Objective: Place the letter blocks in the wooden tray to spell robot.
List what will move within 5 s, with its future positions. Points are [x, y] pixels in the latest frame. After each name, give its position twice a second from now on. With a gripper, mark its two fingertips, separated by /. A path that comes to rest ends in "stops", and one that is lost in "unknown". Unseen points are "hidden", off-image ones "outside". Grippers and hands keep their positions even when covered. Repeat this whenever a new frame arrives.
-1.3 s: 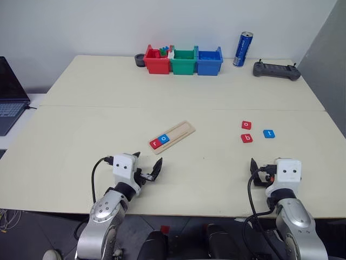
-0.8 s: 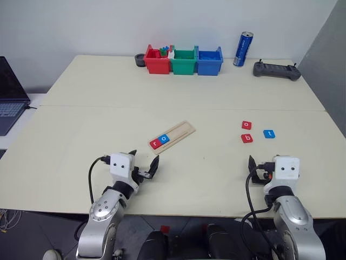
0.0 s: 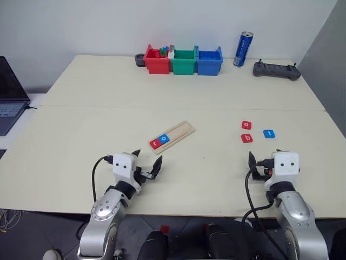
wooden tray: [172, 137] [172, 137] [172, 137] [172, 137] [173, 137] [189, 152] [198, 161] [203, 163] stops
red letter r block: [155, 144] [155, 144] [155, 144] [155, 144] [157, 143] [171, 155] [178, 161] [183, 161] stops
blue letter o block: [164, 139] [164, 139] [164, 139] [164, 139] [167, 138] [182, 151] [191, 160] [196, 161] stops
left gripper: [141, 149]/[162, 155] [145, 145]/[163, 154] [150, 140]/[164, 152] [154, 136]/[165, 151] [155, 136]/[165, 151] [170, 147]/[176, 165] [179, 153]/[181, 172] [185, 154]/[185, 173] [187, 152]/[186, 172] [187, 152]/[186, 173] [188, 148]/[189, 170]
right gripper: [250, 151]/[277, 149] [236, 152]/[259, 144] [222, 153]/[240, 139] [211, 152]/[225, 134] [211, 151]/[225, 133] [220, 165]/[232, 144] [228, 175]/[236, 151] [231, 178]/[238, 153] [231, 177]/[238, 152] [230, 176]/[238, 151] [235, 164]/[248, 145]

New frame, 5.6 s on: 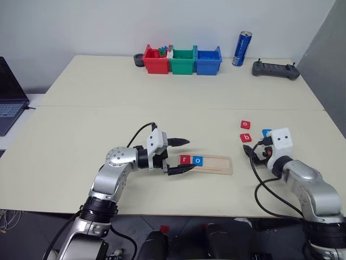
red letter b block: [247, 138] [247, 138] [247, 138] [245, 138] [251, 146] [251, 163] [250, 168] [251, 169] [251, 170] [251, 171] [235, 166]
left gripper: [190, 142]/[196, 165] [189, 138]/[195, 161] [188, 133]/[195, 155] [187, 132]/[194, 155] [188, 135]/[193, 159] [191, 144]/[194, 169] [192, 147]/[195, 173] [194, 148]/[195, 175] [195, 150]/[196, 177] [196, 151]/[196, 179] [191, 151]/[192, 179]
right gripper: [243, 145]/[267, 135] [244, 142]/[267, 133] [238, 139]/[261, 132] [232, 138]/[256, 130] [245, 147]/[258, 142] [244, 164]/[257, 161] [245, 149]/[265, 141] [245, 148]/[262, 137] [245, 162]/[254, 151] [246, 177]/[246, 165] [229, 172]/[230, 161]

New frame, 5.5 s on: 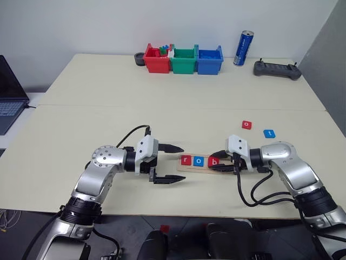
red letter b block: [214, 162] [212, 160] [211, 160] [210, 161] [209, 161] [208, 162] [207, 162] stops
left gripper: [184, 151]/[186, 178] [185, 150]/[186, 176] [185, 148]/[187, 175] [185, 148]/[186, 175] [184, 147]/[186, 175] [185, 147]/[186, 173] [185, 147]/[186, 174] [184, 147]/[186, 174] [183, 148]/[185, 175] [185, 145]/[187, 171] [186, 142]/[189, 168]
right gripper: [208, 167]/[209, 156] [207, 165]/[208, 154] [205, 166]/[207, 154] [210, 165]/[211, 154] [216, 165]/[217, 154] [218, 162]/[219, 156] [214, 163]/[215, 159] [210, 164]/[211, 162] [219, 161]/[220, 156] [224, 151]/[237, 138] [238, 125]/[264, 121]

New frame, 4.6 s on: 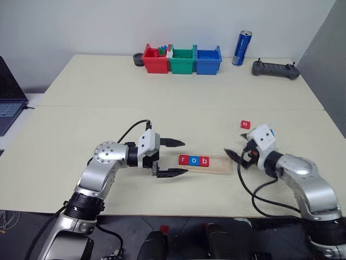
red letter o block: [246, 125] [245, 125] [243, 124] [242, 123] [248, 135] [252, 161] stops
right gripper: [224, 149]/[241, 134] [237, 125]/[263, 121] [232, 125]/[255, 122] [235, 125]/[247, 123] [242, 138]/[254, 136] [247, 162]/[259, 161] [241, 160]/[265, 159] [241, 158]/[262, 152] [246, 165]/[257, 151] [249, 171]/[252, 151] [250, 168]/[251, 158]

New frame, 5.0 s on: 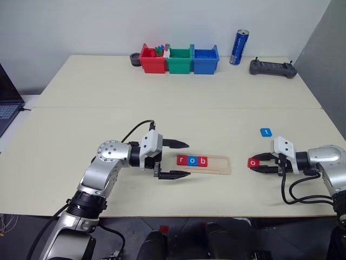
red letter o block: [254, 163] [237, 157] [222, 160] [216, 160] [214, 160] [214, 161] [213, 162] stops
right gripper: [250, 168]/[251, 158] [234, 162]/[235, 151] [219, 165]/[220, 154] [212, 165]/[214, 154] [210, 165]/[212, 154] [210, 167]/[212, 155] [211, 171]/[213, 149] [220, 166]/[222, 153] [219, 163]/[220, 162] [217, 162]/[218, 159] [229, 148]/[238, 139]

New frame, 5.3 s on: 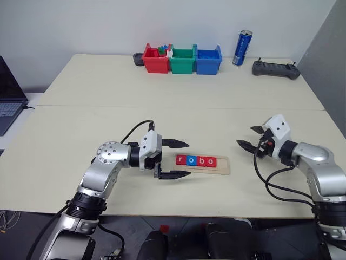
blue letter t block: hidden [268, 133] [267, 133] [268, 138] [256, 154] [253, 161] [250, 165] [250, 165] [249, 164] [241, 159] [233, 155]
left gripper: [189, 146]/[191, 173] [192, 142]/[194, 169] [191, 141]/[194, 168] [191, 142]/[193, 168] [190, 144]/[192, 171] [191, 144]/[193, 171] [192, 144]/[194, 170] [193, 142]/[196, 169] stops
right gripper: [236, 140]/[250, 127] [252, 134]/[274, 129] [259, 133]/[276, 131] [262, 139]/[274, 138] [250, 155]/[263, 153] [241, 159]/[262, 157] [236, 152]/[261, 147] [241, 151]/[255, 137] [246, 171]/[249, 150] [238, 166]/[240, 149] [230, 161]/[231, 148]

